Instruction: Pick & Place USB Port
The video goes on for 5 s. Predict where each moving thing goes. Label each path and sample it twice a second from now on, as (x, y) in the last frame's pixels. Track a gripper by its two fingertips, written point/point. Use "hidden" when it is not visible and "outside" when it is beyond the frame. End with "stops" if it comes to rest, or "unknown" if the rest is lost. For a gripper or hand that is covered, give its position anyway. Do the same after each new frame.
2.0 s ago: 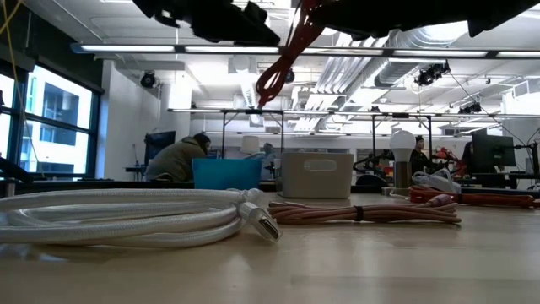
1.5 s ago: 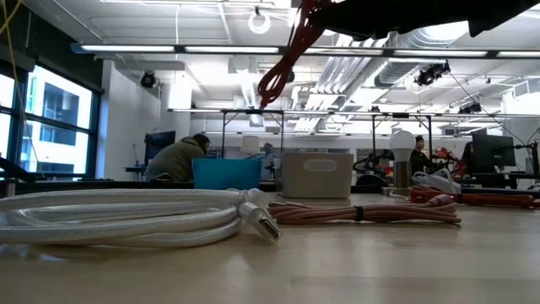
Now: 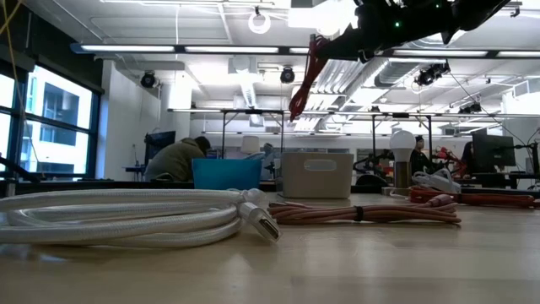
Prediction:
red coiled cable: (308, 77) (306, 96) (305, 116) (307, 135) (310, 148) (314, 155) (315, 156) (317, 159) (317, 158) (321, 154) hidden
robot's left gripper: outside outside outside outside (131, 7)/(110, 8) (132, 17)/(112, 20) (133, 18)/(113, 22) (134, 20)/(114, 24) (137, 26)/(118, 30) (142, 32)/(125, 37) (143, 38)/(127, 44)
robot's right gripper: (316, 54)/(317, 55) (316, 68)/(316, 68) (307, 96)/(307, 96) (308, 119)/(309, 119) (309, 134)/(309, 134) (308, 133)/(313, 134) (308, 135)/(316, 136) (309, 141)/(317, 139) (313, 154)/(318, 149) (326, 148)/(328, 138) (319, 121)/(322, 111)

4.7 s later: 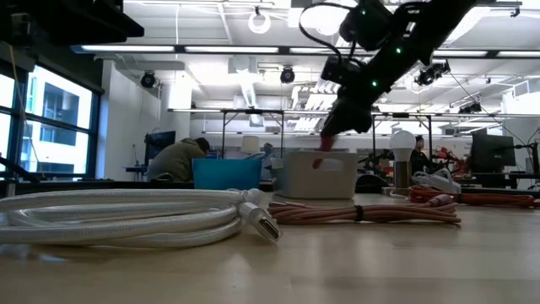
robot's left gripper: (143, 33)/(126, 39) (144, 48)/(127, 55) (155, 48)/(140, 57) (164, 24)/(151, 31) (166, 29)/(156, 38) (165, 31)/(155, 39) (164, 35)/(154, 44) stops
robot's right gripper: (322, 134)/(326, 124) (317, 111)/(319, 103) (333, 48)/(328, 56) (371, 36)/(358, 49) (407, 37)/(391, 50) (398, 97)/(393, 101) (429, 120)/(426, 126) (435, 148)/(434, 151) (446, 166)/(446, 168) (451, 181)/(453, 181) (448, 183)/(451, 186)

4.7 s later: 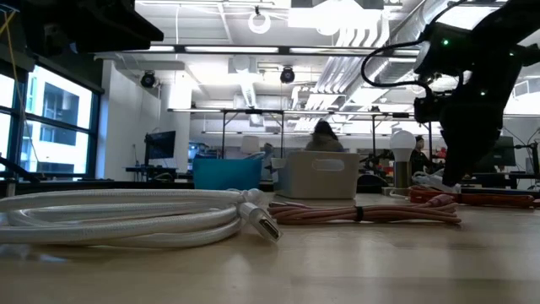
red bundled cable: (472, 198) (472, 198) (472, 198) (472, 198) (472, 198) (470, 196) (431, 158) (383, 112) (350, 99) (327, 108) (304, 127)
robot's left gripper: (162, 37)/(150, 45) (162, 37)/(150, 45) (162, 37)/(150, 45) (161, 36)/(148, 44) (161, 36)/(148, 43) (161, 36)/(148, 44) (161, 36)/(148, 44) (160, 40)/(147, 47) (159, 42)/(146, 50) (159, 44)/(145, 52) (157, 51)/(141, 59)
robot's right gripper: (447, 183)/(450, 184) (447, 183)/(451, 186) (447, 183)/(451, 186) (448, 183)/(452, 187) (455, 194)/(458, 196) (460, 206)/(461, 206) (444, 199)/(444, 199) (378, 124)/(378, 124) (341, 77)/(341, 77) (319, 101)/(320, 101) (304, 111)/(307, 112)

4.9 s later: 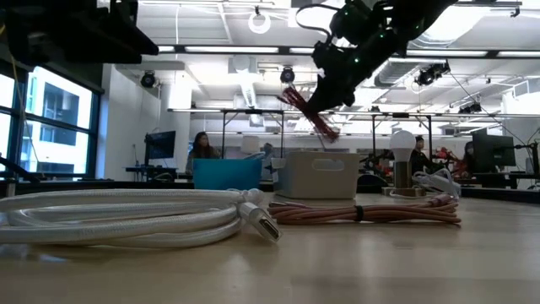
red bundled cable: (308, 116) (289, 171) stops
robot's left gripper: (157, 51)/(142, 59) (156, 54)/(139, 62) (154, 58)/(138, 66) (156, 59)/(139, 64) (162, 80)/(139, 84) (143, 106)/(103, 104) (142, 105)/(100, 103) (143, 106)/(101, 104) (144, 105)/(102, 104) (145, 104)/(103, 103) (147, 102)/(105, 100)
robot's right gripper: (305, 112)/(307, 113) (305, 111)/(310, 114) (302, 91)/(303, 94) (346, 35)/(342, 43) (372, 41)/(363, 51) (386, 37)/(374, 48) (410, 40)/(395, 55) (414, 103)/(393, 116) (403, 168)/(382, 174) (391, 166)/(370, 175) (389, 177)/(370, 183)

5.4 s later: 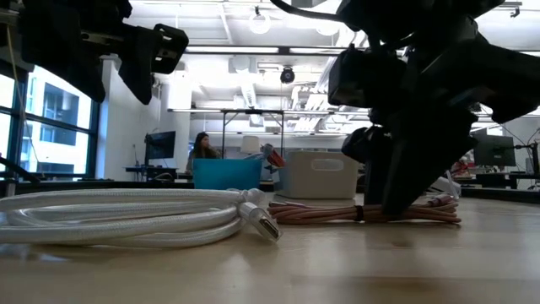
pink bundled USB cable: (364, 212) (348, 209) (322, 171) (310, 86) (302, 24) (299, 7) (295, 5) (289, 5) (281, 4) (271, 10) (267, 10)
robot's left gripper: (147, 102)/(105, 100) (147, 102)/(105, 100) (148, 102)/(107, 101) (202, 73)/(175, 80) outside/(224, 3) outside outside outside outside outside outside
robot's right gripper: (388, 218)/(372, 219) (359, 214)/(358, 214) (332, 187)/(331, 187) (315, 74)/(315, 74) (298, 10)/(298, 10) outside outside outside outside outside outside

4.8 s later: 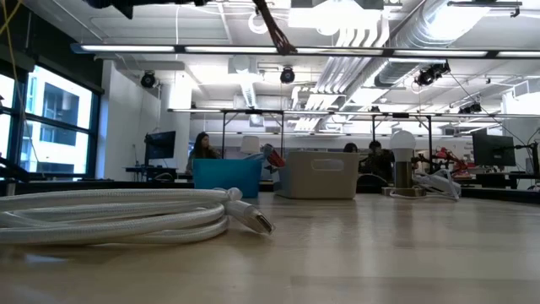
pink bundled USB cable: (265, 13) (270, 5) (271, 6) (271, 6) (272, 9) (272, 11) (274, 17) (276, 24) (286, 45) (298, 81) (301, 113)
robot's left gripper: outside outside outside outside outside outside outside outside outside outside/(184, 1) outside/(185, 1)
robot's right gripper: outside (298, 20)/(301, 14) (281, 3)/outside (273, 15)/(277, 7) (267, 9)/(271, 1) (270, 11)/(271, 10) (274, 15)/(274, 14) (279, 27)/(279, 26) (288, 55)/(288, 54) (303, 89)/(303, 89) (304, 117)/(304, 117)

